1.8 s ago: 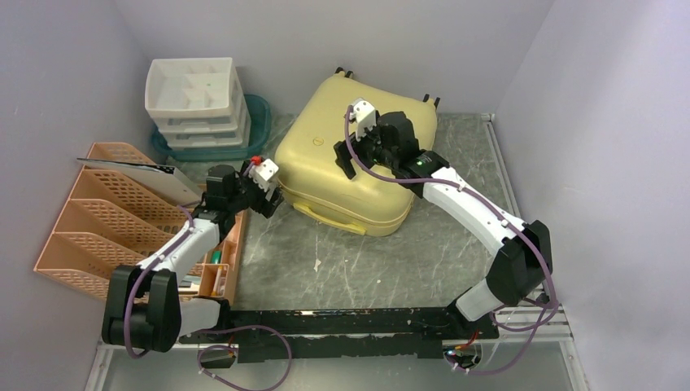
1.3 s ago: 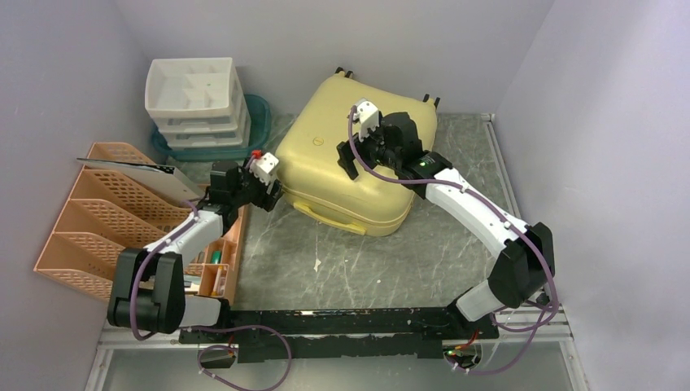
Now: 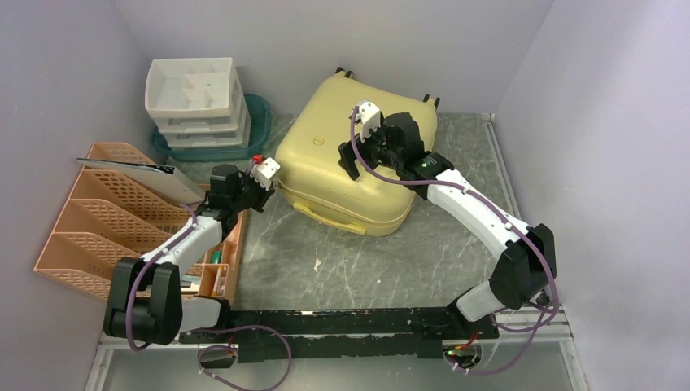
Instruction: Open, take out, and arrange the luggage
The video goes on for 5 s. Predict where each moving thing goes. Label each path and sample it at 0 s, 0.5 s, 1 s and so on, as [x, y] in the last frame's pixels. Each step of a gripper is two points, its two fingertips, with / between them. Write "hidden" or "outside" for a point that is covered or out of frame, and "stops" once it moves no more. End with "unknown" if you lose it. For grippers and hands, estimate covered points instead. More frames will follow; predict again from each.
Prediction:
yellow hard-shell suitcase: [354, 154] [354, 154] [354, 154] [354, 154] [354, 154] [356, 155] [365, 158] [376, 161] stops
robot's left gripper: [273, 189]/[273, 189] [272, 171]/[286, 190] [277, 180]/[286, 195] [272, 190]/[281, 200] [280, 190]/[280, 190] [282, 192]/[282, 192] [313, 215]/[313, 215] [337, 229]/[337, 229] [320, 220]/[320, 220] [312, 215]/[312, 215] [303, 207]/[303, 207]
robot's right gripper: [340, 162]/[363, 141] [339, 164]/[361, 143] [339, 165]/[361, 143] [338, 166]/[361, 144] [338, 166]/[360, 144] [335, 166]/[355, 142] [336, 176]/[349, 147] [341, 162]/[357, 135] [307, 177]/[325, 152] [300, 171]/[319, 146] [316, 156]/[336, 134]

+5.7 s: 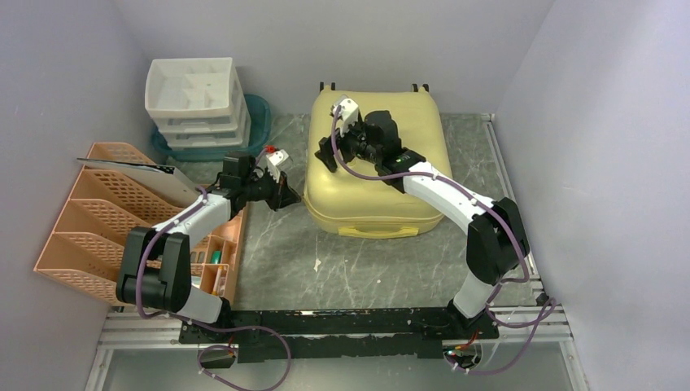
yellow hard-shell suitcase: [376, 162] [376, 162] [376, 162] [385, 163] [399, 164] [408, 165] [417, 165] [418, 164] [416, 157] stops
robot's left gripper: [299, 198]/[299, 198] [298, 188]/[298, 188] [301, 171]/[301, 171] [310, 166]/[310, 166] [334, 186]/[334, 186] [359, 209]/[359, 209] [348, 197]/[348, 197] [343, 187]/[343, 187] [335, 158]/[335, 158] [329, 161]/[329, 161] [330, 178]/[331, 178]
robot's right gripper: [317, 156]/[338, 134] [318, 156]/[338, 135] [318, 157]/[338, 135] [348, 157]/[368, 137] [360, 155]/[381, 134] [359, 160]/[377, 137] [351, 167]/[368, 145] [355, 166]/[372, 143] [358, 163]/[376, 140] [354, 166]/[375, 141] [351, 182]/[369, 154]

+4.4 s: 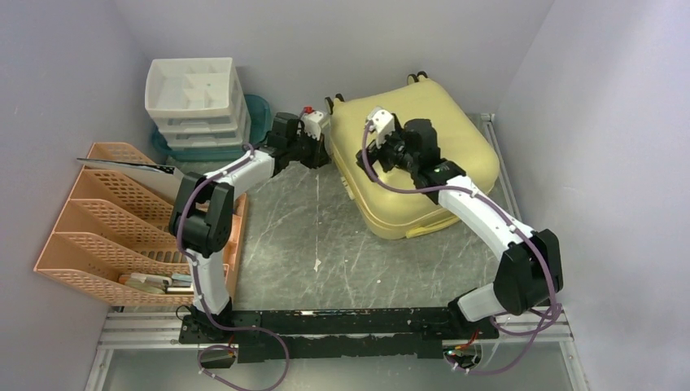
robot's left gripper: [330, 160]/[330, 160] [330, 175]/[330, 175] [336, 191]/[337, 191] [332, 187]/[332, 187] [317, 158]/[318, 158] [320, 155]/[320, 155] [318, 179]/[318, 179] [323, 198]/[323, 198] [320, 169]/[328, 179] [328, 167]/[338, 182] [325, 169]/[332, 179]
robot's right gripper: [356, 164]/[377, 139] [351, 180]/[369, 152] [346, 196]/[361, 165] [347, 192]/[361, 162] [363, 185]/[380, 157] [374, 185]/[392, 156] [393, 186]/[409, 156] [367, 214]/[373, 181] [359, 224]/[364, 192] [356, 214]/[365, 183] [356, 215]/[364, 184]

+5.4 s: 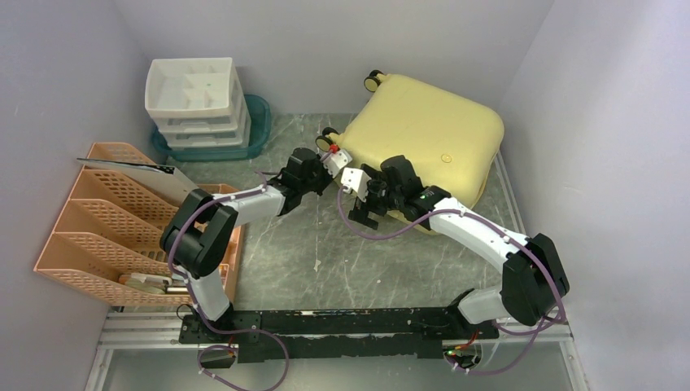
robot's right gripper: [356, 217]/[364, 186] [359, 221]/[366, 190] [361, 225]/[365, 195] [352, 220]/[358, 190] [357, 206]/[357, 206] [379, 213]/[379, 213] [361, 221]/[364, 193] [348, 217]/[353, 190] [345, 215]/[352, 188] [342, 206]/[351, 179] [340, 206]/[349, 180]

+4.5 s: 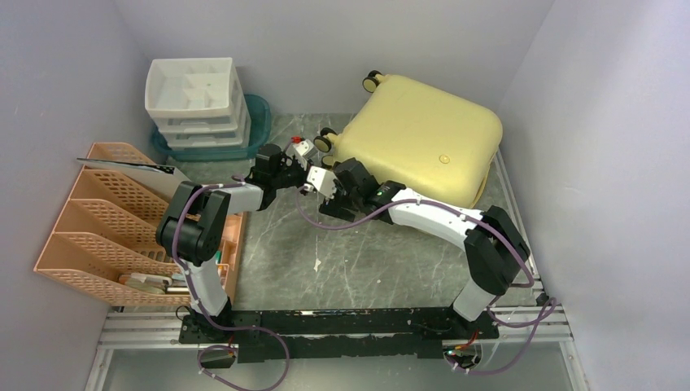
yellow hard-shell suitcase: [416, 152] [416, 152] [416, 152] [418, 152] [423, 150] [428, 151] stops
robot's left gripper: [327, 181]/[327, 181] [327, 180]/[327, 180] [327, 178]/[327, 178] [327, 178]/[328, 178] [337, 187]/[337, 187] [322, 186]/[322, 186] [347, 194]/[350, 199] [358, 204]/[360, 210] [359, 203]/[361, 210] [361, 203]/[363, 209] [362, 200]/[362, 202]
robot's right gripper: [342, 206]/[351, 179] [340, 206]/[349, 180] [339, 198]/[347, 179] [348, 184]/[348, 184] [369, 202]/[370, 201] [384, 215]/[384, 214] stops

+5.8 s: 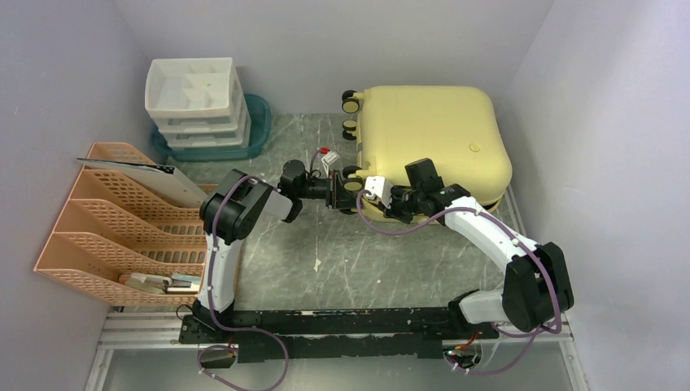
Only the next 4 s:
robot's left gripper: [363, 205]/[363, 206] [363, 205]/[363, 205] [352, 190]/[352, 190] [358, 193]/[359, 195] [353, 194]/[360, 203] [362, 206]/[363, 208] [363, 205]/[363, 205] [357, 196]/[357, 196] [338, 168]/[338, 168]

